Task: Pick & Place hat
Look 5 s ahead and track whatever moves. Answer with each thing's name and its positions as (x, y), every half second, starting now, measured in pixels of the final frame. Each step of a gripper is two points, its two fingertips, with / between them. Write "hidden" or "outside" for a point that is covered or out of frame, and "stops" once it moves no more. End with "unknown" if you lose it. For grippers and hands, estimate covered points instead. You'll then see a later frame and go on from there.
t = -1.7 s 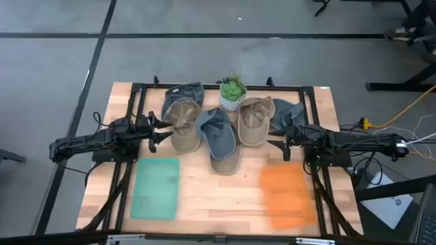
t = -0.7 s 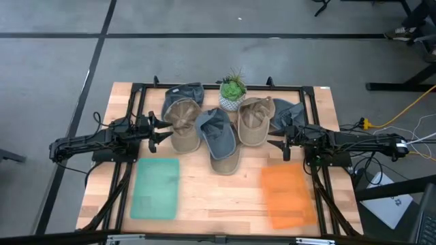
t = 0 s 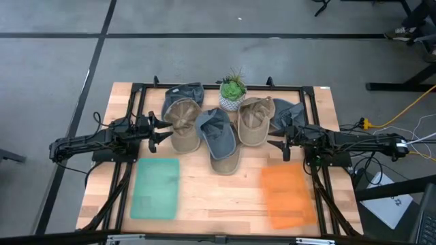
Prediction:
robot's right gripper: (267, 142)/(268, 136) (266, 139)/(267, 132) (271, 156)/(270, 148) (256, 179)/(253, 171) (244, 183)/(245, 176) (252, 152)/(257, 147) (263, 139)/(270, 136) (261, 133)/(271, 131) (259, 136)/(269, 136) (258, 133)/(261, 133) (259, 130)/(260, 130)

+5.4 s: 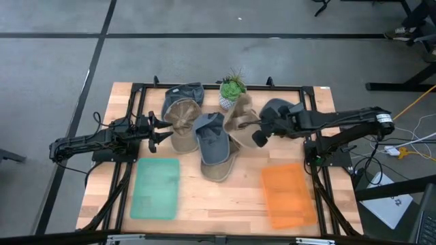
tan baseball cap: (243, 121) (232, 129) (232, 114) (223, 128) (219, 138) (216, 142) (213, 143) (212, 142) (212, 138) (210, 132) (208, 128)
robot's left gripper: (173, 125)/(173, 133) (173, 125)/(173, 133) (173, 124)/(173, 130) (172, 130)/(169, 137) (174, 133)/(171, 143) (189, 130)/(187, 143) (195, 131)/(193, 148) (197, 122)/(198, 137) (197, 125)/(197, 126) (191, 108)/(191, 108) (184, 97)/(184, 97)
robot's right gripper: (259, 124)/(259, 123) (255, 117)/(256, 116) (256, 110)/(256, 110) (247, 123)/(247, 122) (241, 130)/(242, 130) (240, 132)/(240, 131) (237, 134)/(238, 133) (236, 135)/(236, 134) (234, 129)/(235, 129) (234, 131)/(234, 130) (229, 137)/(234, 128)

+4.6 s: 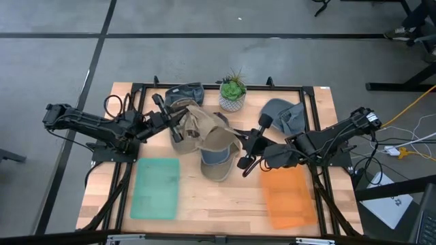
tan baseball cap: (210, 131) (207, 128) (205, 125) (202, 124) (199, 124) (199, 123) (199, 122) (203, 125) (212, 130) (221, 136) (241, 147)
blue baseball cap: (212, 137) (212, 137) (212, 137) (212, 137) (212, 137) (212, 137) (212, 137) (213, 137) (217, 138) (221, 139) (221, 139)
robot's left gripper: (189, 106)/(190, 106) (185, 98)/(185, 98) (192, 111)/(192, 111) (192, 114)/(192, 114) (192, 114)/(192, 114) (192, 114)/(192, 114) (192, 114)/(192, 114) (191, 113)/(192, 114) (189, 117)/(194, 125) (179, 114)/(186, 125) (176, 113)/(183, 124)
robot's right gripper: (233, 131)/(234, 130) (228, 138)/(233, 128) (211, 135)/(217, 124) (199, 130)/(205, 120) (200, 127)/(206, 118) (202, 125)/(205, 121) (204, 124)/(205, 123) (205, 123)/(205, 123) (215, 117)/(215, 117) (228, 126)/(228, 126) (252, 135)/(252, 135)

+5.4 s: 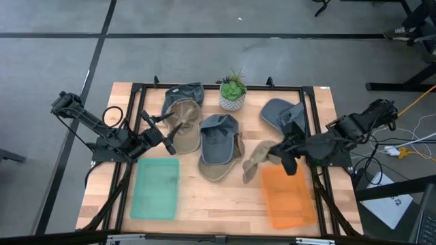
tan baseball cap: (262, 158) (278, 177) (278, 176) (280, 189) (282, 193) (284, 188) (285, 185) (285, 190) (282, 193) (280, 195) (278, 198)
robot's right gripper: (267, 153)/(267, 153) (288, 165)/(288, 165) (286, 165)/(286, 165) (296, 185)/(296, 185) (299, 189)/(299, 188) (305, 183)/(305, 183) (305, 184)/(305, 184) (301, 193)/(301, 193) (293, 191)/(293, 191) (297, 192)/(297, 192) (288, 203)/(291, 201)

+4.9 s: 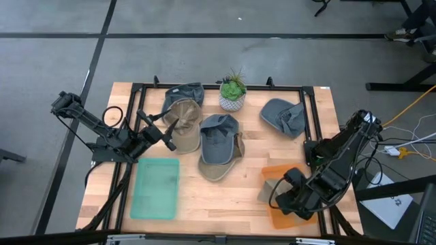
tan baseball cap: (278, 196) (279, 205) (279, 205) (279, 204) (279, 203) (277, 194) (272, 183) (270, 178) stops
orange silicone pouch: (287, 195) (287, 195) (287, 195) (288, 195) (288, 195) (285, 187) (280, 176) (278, 171) stops
robot's left gripper: (171, 110)/(179, 119) (171, 110)/(179, 119) (171, 110)/(179, 119) (171, 110)/(179, 119) (171, 110)/(179, 119) (171, 110)/(179, 119) (171, 110)/(178, 119) (171, 112)/(178, 119) (185, 132)/(188, 142) (197, 143)/(197, 151) (202, 141)/(201, 149)
robot's right gripper: (290, 201)/(292, 200) (285, 208)/(289, 204) (291, 187)/(295, 182) (296, 178)/(297, 178) (291, 169)/(291, 169) (286, 161)/(286, 161) (277, 142)/(278, 142) (270, 134)/(270, 134) (250, 150)/(251, 149) (245, 165)/(247, 162) (241, 170)/(242, 167)

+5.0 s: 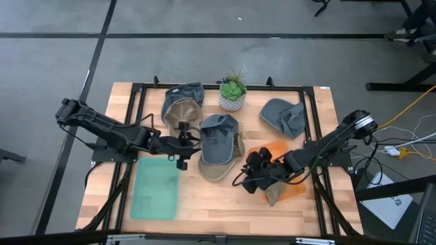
robot's left gripper: (202, 141)/(201, 149) (203, 144)/(203, 151) (200, 133)/(202, 140) (197, 129)/(199, 136) (198, 131)/(200, 138) (198, 132)/(200, 138) (197, 125)/(199, 131) (192, 114)/(196, 120) (198, 126)/(201, 133) (192, 130)/(193, 141) (201, 128)/(202, 142)
robot's right gripper: (241, 170)/(242, 167) (226, 173)/(227, 169) (220, 150)/(225, 144) (230, 143)/(236, 139) (230, 145)/(236, 140) (227, 143)/(229, 141) (228, 140)/(228, 140) (235, 125)/(235, 124) (242, 121)/(242, 120) (237, 124)/(238, 124) (235, 126)/(235, 125)

